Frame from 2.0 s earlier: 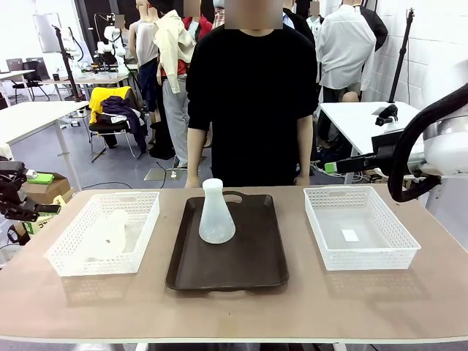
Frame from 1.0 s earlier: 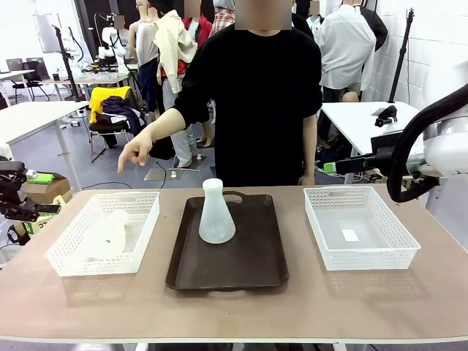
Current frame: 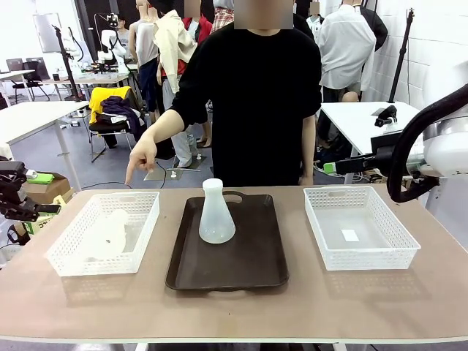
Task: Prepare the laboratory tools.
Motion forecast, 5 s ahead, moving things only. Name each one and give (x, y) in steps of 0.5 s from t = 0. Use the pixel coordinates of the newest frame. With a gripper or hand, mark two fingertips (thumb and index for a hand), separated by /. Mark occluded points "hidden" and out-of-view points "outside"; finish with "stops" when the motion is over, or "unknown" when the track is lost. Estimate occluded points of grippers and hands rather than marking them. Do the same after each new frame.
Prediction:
hand on the left: (149, 170)/(127, 184) (151, 168)/(128, 182) (153, 166)/(129, 179) (154, 164)/(133, 177) (155, 163)/(135, 176) (155, 163)/(135, 176) (156, 162)/(136, 175) (163, 162)/(146, 166) (187, 171)/(175, 173) (206, 184)/(197, 187) (211, 189)/(204, 195)
robot's left gripper: (52, 182)/(60, 209) (56, 180)/(62, 207) (86, 156)/(76, 174) (106, 186)/(78, 189) (117, 204)/(87, 205) (123, 205)/(94, 206) (125, 205)/(96, 207) (134, 211)/(106, 214) (133, 214)/(104, 218) (134, 220)/(108, 222) (128, 220)/(111, 222)

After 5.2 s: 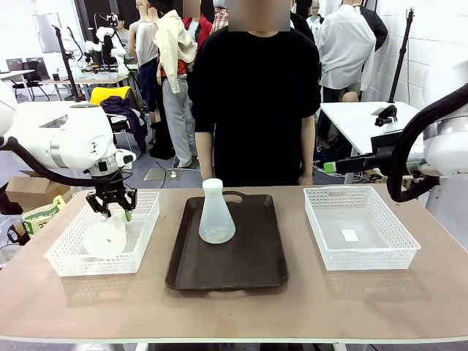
large translucent conical flask: (107, 235) (107, 235) (107, 235) (107, 235) (108, 234) (105, 222) (102, 210) (98, 208) (97, 204) (104, 191) (116, 168)
hand on the right: (298, 187)/(303, 196) (298, 187)/(303, 196) (298, 187)/(303, 196) (298, 187)/(303, 196) (298, 187)/(303, 196) (295, 181)/(297, 188) (279, 151)/(270, 147) (265, 169)/(261, 179) (254, 183)/(255, 204) (257, 181)/(258, 201) (260, 182)/(261, 204)
robot's left gripper: (129, 220)/(112, 222) (129, 221)/(112, 222) (129, 221)/(112, 222) (129, 221)/(112, 222) (130, 218)/(112, 219) (121, 194)/(102, 196) (116, 181)/(98, 183) (112, 175)/(93, 177) (112, 178)/(94, 180) (115, 162)/(97, 165) (123, 135)/(110, 139)

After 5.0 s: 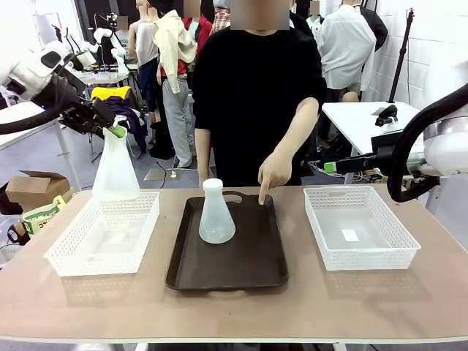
large translucent conical flask: (116, 168) (122, 167) (140, 180) (174, 208) (197, 212) (222, 215) (239, 228) (241, 239) (240, 242) stops
hand on the right: (260, 182)/(261, 204) (261, 181)/(261, 202) (261, 179)/(260, 200) (262, 177)/(260, 197) (267, 172)/(265, 190) (272, 163)/(270, 176) (289, 172)/(291, 182) (298, 187)/(302, 195) (299, 191)/(301, 199) stops
robot's left gripper: (123, 135)/(110, 139) (132, 126)/(121, 128) (138, 137)/(128, 139) (183, 179)/(181, 171) (196, 180)/(200, 168) (225, 191)/(228, 177) (243, 208)/(246, 193) (245, 219)/(248, 204) (243, 223)/(246, 208) (231, 227)/(236, 203) (219, 227)/(223, 205)

